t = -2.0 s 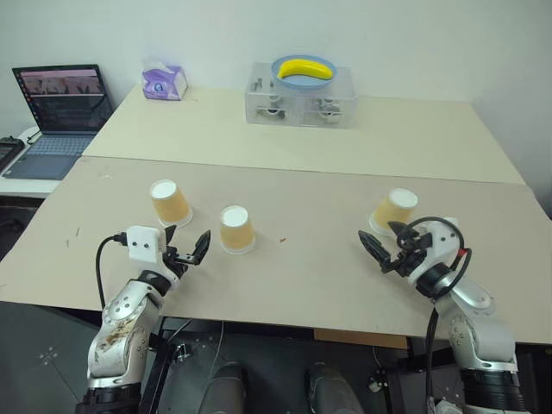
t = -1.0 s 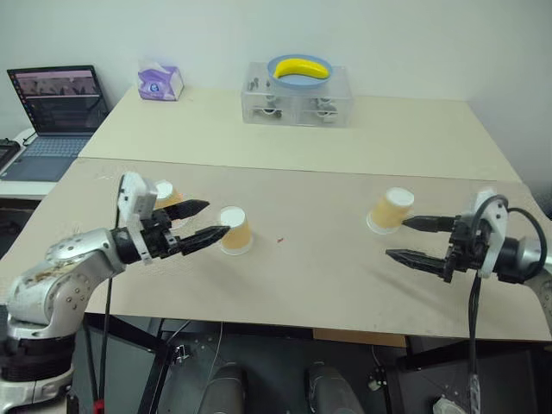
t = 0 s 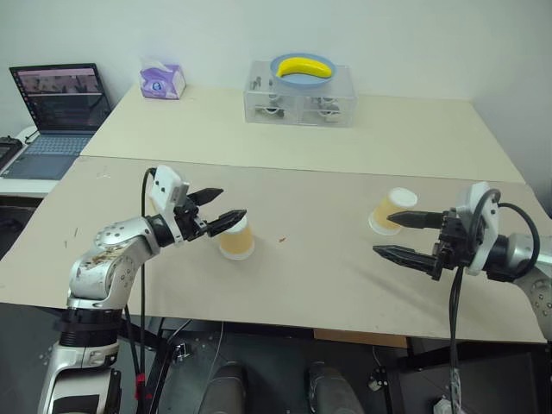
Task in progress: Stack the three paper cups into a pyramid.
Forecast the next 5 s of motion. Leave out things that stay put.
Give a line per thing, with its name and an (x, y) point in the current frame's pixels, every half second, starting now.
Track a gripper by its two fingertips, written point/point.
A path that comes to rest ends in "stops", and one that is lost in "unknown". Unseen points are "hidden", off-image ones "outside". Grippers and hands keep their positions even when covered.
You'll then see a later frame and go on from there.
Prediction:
tan paper cup: (237, 235) (237, 235) (237, 235) (237, 235) (241, 234) (259, 229) (277, 224) (293, 224) (300, 225) stops
left gripper: (223, 190)/(247, 210) (228, 198)/(250, 220) (231, 207)/(253, 228) (225, 214)/(249, 233) (231, 209)/(254, 228) (252, 204)/(271, 224) (273, 200)/(289, 221) (291, 200)/(306, 221) (280, 186)/(299, 204) (232, 147)/(263, 157) (167, 133)/(205, 134)
right gripper: (386, 217)/(373, 248) (386, 217)/(372, 248) (386, 219)/(371, 248) (386, 220)/(372, 250) (386, 219)/(372, 248) (388, 222)/(375, 252) (391, 225)/(378, 256) (394, 224)/(381, 255) (394, 224)/(380, 254) (390, 224)/(377, 254) (382, 225)/(369, 255)

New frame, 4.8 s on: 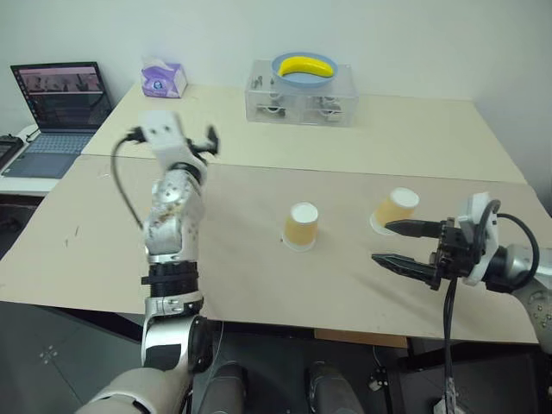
tan paper cup: hidden hidden hidden hidden hidden (236, 139) (252, 164) (267, 200) (267, 213) (270, 219) (271, 225)
left gripper: (174, 121)/(211, 126) (157, 151)/(195, 146) (144, 179)/(183, 166) (147, 186)/(186, 173) (154, 190)/(185, 179) (196, 142)/(228, 142) (240, 142)/(267, 160) (260, 175)/(279, 202) (262, 187)/(278, 213) (268, 193)/(282, 220) (270, 200)/(284, 228)

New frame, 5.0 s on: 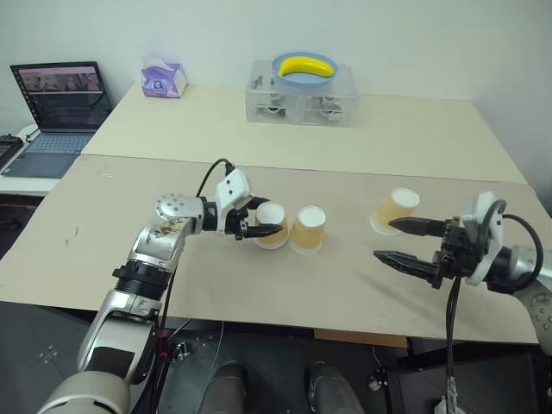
tan paper cup: (394, 212) (394, 212) (394, 212) (394, 212) (394, 212) (394, 212) (394, 212) (393, 210) (374, 186) (327, 165) (311, 172)
left gripper: (270, 200)/(284, 228) (274, 196)/(287, 226) (260, 96)/(285, 110) (241, 179)/(259, 209) (254, 189)/(268, 223) (260, 196)/(272, 232) (257, 193)/(270, 228) (248, 198)/(261, 233) (230, 215)/(243, 249) (228, 224)/(240, 257) (234, 223)/(245, 255)
right gripper: (388, 223)/(373, 253) (392, 222)/(376, 251) (393, 219)/(379, 248) (430, 200)/(403, 221) (424, 198)/(397, 216) (420, 196)/(393, 211) (415, 194)/(389, 210) (412, 191)/(387, 205) (396, 163)/(373, 180) (347, 135)/(330, 161) (327, 142)/(313, 169)

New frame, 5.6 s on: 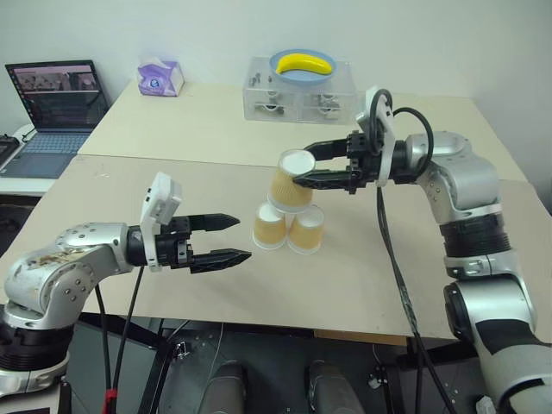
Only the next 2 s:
tan paper cup: (292, 181) (292, 189) (292, 195) stops
left gripper: (241, 221)/(252, 254) (241, 221)/(252, 254) (241, 219)/(253, 251) (232, 205)/(247, 235) (194, 171)/(220, 187)
right gripper: (303, 150)/(292, 179) (303, 159)/(292, 187) (303, 160)/(294, 190) (355, 132)/(339, 159) (435, 114)/(404, 129)

